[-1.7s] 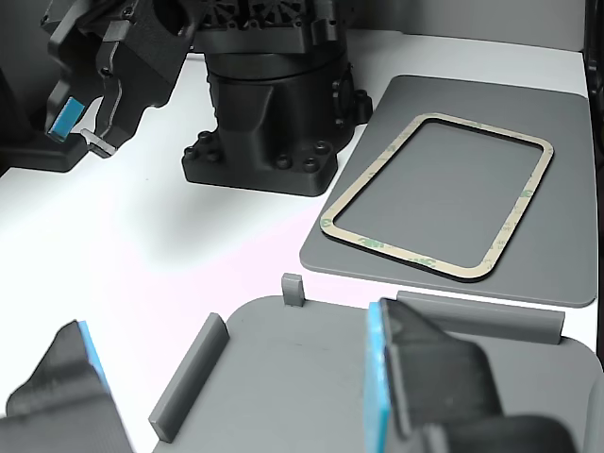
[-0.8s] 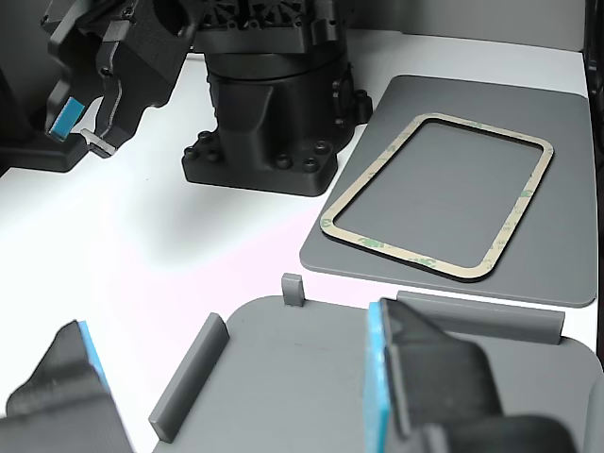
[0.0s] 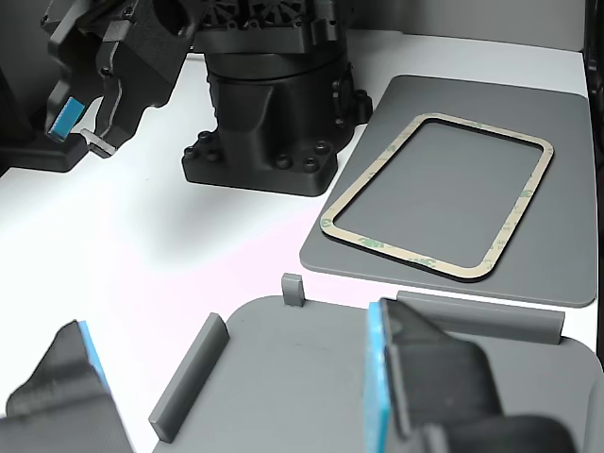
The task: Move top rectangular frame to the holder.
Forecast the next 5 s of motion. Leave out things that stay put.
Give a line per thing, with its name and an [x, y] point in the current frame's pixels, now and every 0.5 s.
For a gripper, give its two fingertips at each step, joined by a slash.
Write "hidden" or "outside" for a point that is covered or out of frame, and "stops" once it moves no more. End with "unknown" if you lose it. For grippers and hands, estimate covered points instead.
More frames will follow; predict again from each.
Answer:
left gripper: [57, 140]/[102, 156] [57, 140]/[102, 156] [57, 140]/[102, 156] [57, 140]/[102, 156] [57, 140]/[103, 156] [59, 140]/[104, 156] [63, 133]/[113, 148] [80, 95]/[149, 107] [97, 57]/[186, 66] [292, 114]/[380, 120] [329, 154]/[398, 153]

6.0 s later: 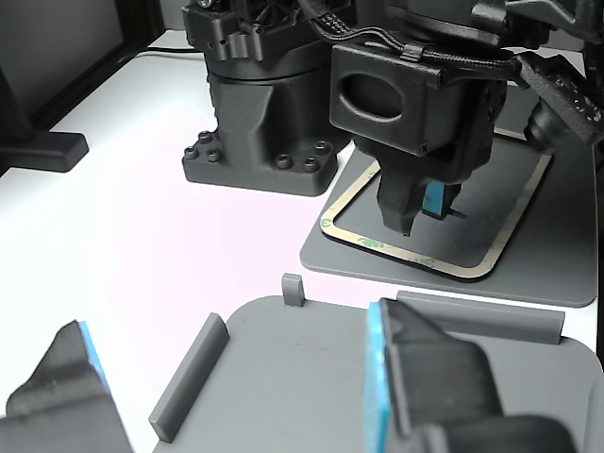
beige rectangular frame: [443, 191] [443, 191] [443, 191] [443, 191] [443, 191] [455, 178] [471, 163] [487, 148] [475, 204] [461, 259] [435, 314]
left gripper: [404, 234]/[434, 218] [405, 247]/[434, 229] [407, 261]/[433, 240] [410, 271]/[432, 249] [414, 275]/[431, 255] [422, 257]/[437, 241] [431, 234]/[446, 220] [440, 210]/[454, 200] [340, 235]/[365, 232] [253, 263]/[286, 266] [217, 308]/[246, 315]

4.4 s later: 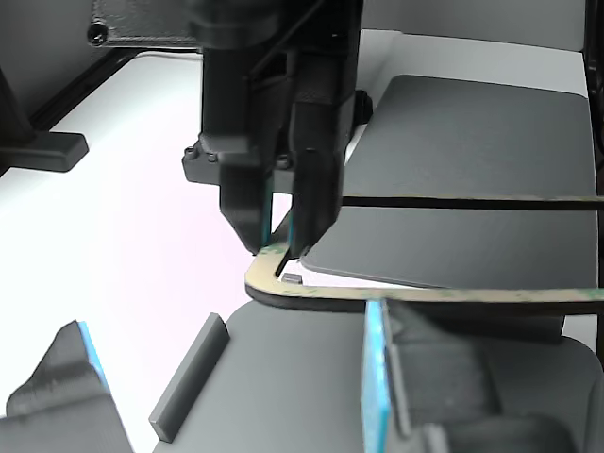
beige rectangular frame: [466, 248] [440, 303] [414, 358] [396, 384] [386, 389] [387, 395] [387, 399] [388, 401] [387, 407] stops
left gripper: [261, 254]/[293, 257] [224, 299]/[254, 305] [188, 344]/[214, 353] [169, 365]/[194, 376] [164, 371]/[188, 381] [168, 378]/[192, 387] [171, 382]/[195, 391] [163, 378]/[197, 393] [138, 368]/[200, 395] [112, 348]/[197, 384] [75, 277]/[160, 308]

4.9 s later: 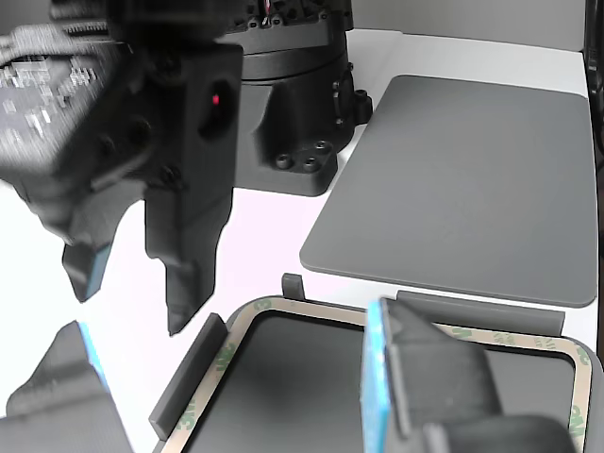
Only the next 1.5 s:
left gripper: [84, 300]/[175, 333] [39, 182]/[100, 210] [9, 93]/[47, 116] [37, 117]/[77, 140]

